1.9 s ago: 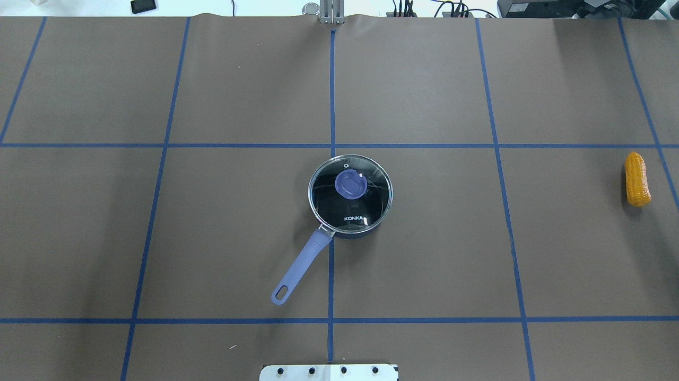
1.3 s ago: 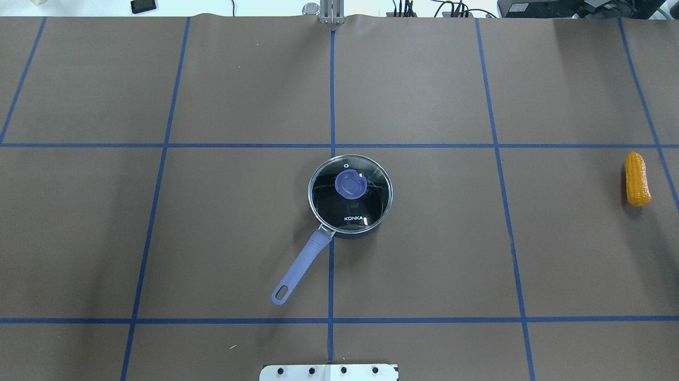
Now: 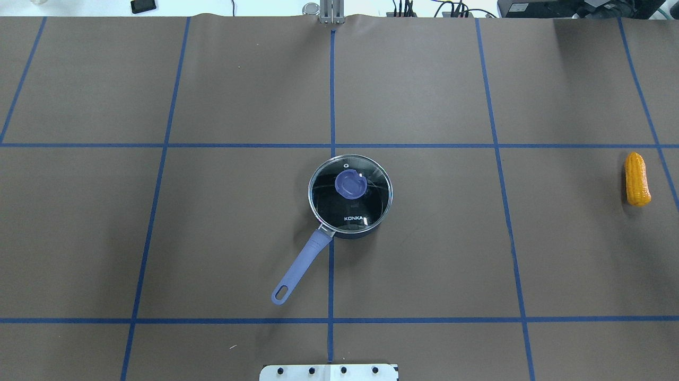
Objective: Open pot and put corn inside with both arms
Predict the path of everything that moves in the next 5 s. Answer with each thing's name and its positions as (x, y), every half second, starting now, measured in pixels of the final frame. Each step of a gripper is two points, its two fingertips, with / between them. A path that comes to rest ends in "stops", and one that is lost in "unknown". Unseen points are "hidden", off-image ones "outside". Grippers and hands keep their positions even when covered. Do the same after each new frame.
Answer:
glass lid with blue knob: (350, 194) (350, 194) (350, 194) (350, 194) (350, 194) (350, 194) (350, 194) (353, 194) (320, 189) (287, 185) (240, 180)
robot's left gripper: outside (31, 96)/(64, 105) (146, 106)/(188, 109) (241, 151)/(288, 151) (315, 168)/(363, 167) (341, 178)/(386, 177) (335, 184)/(379, 184) (339, 190)/(376, 190) (344, 190)/(375, 190) (305, 187)/(337, 191) (223, 170)/(254, 179)
robot's right gripper: outside (677, 100)/outside (659, 109)/outside (657, 126)/outside stops

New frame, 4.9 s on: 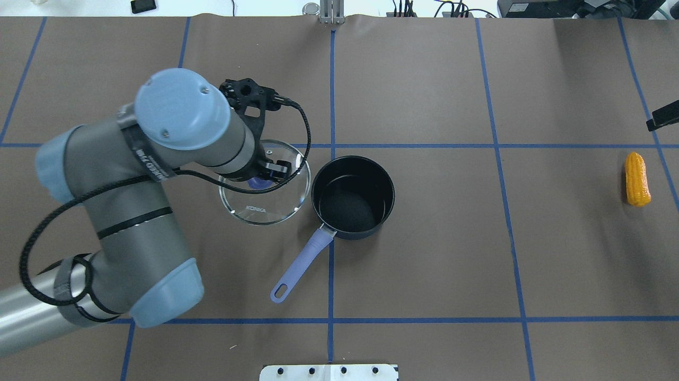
glass lid with blue knob: (264, 182) (184, 174) (112, 195) (52, 232) (47, 249) (45, 254) stops
robot's left gripper: (248, 174)/(279, 182) (169, 163)/(198, 176) (100, 182)/(126, 199) (40, 221)/(61, 239) (35, 243)/(51, 261) (36, 244)/(52, 261) (25, 218)/(51, 239) outside/(21, 177) outside outside outside
robot's right gripper: (656, 130)/outside (656, 130)/outside (656, 131)/outside (657, 131)/outside (657, 130)/outside (657, 130)/outside (656, 130)/outside (657, 132)/outside (657, 134)/outside (642, 143)/outside (620, 157)/(657, 157)

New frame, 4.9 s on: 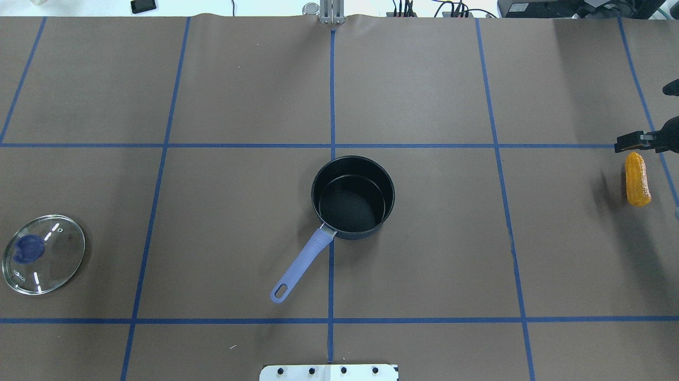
yellow corn cob: (637, 179) (632, 173) (627, 167) (589, 135) (502, 119) (402, 155) (355, 178) (355, 202) (354, 209) stops
robot's right gripper: (623, 153)/(662, 153) (629, 172)/(659, 172) (633, 173)/(648, 173) (584, 131)/(599, 130) (493, 111)/(509, 113) (395, 141)/(412, 145) (354, 162)/(370, 167) (342, 156)/(377, 167) (384, 120)/(426, 126) (505, 91)/(548, 84) (651, 115)/outside

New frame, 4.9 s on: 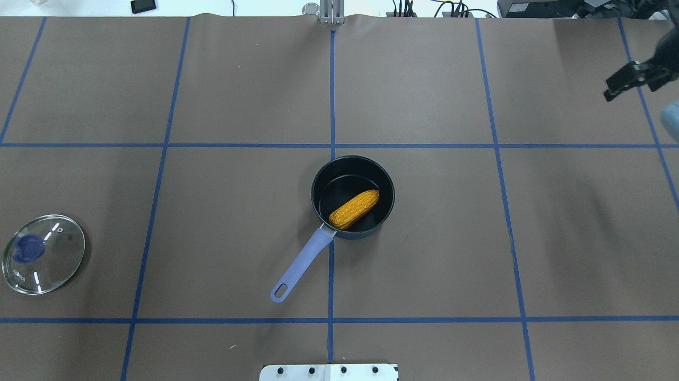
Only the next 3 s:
robot's right gripper: (611, 101)/(653, 92) outside outside stops

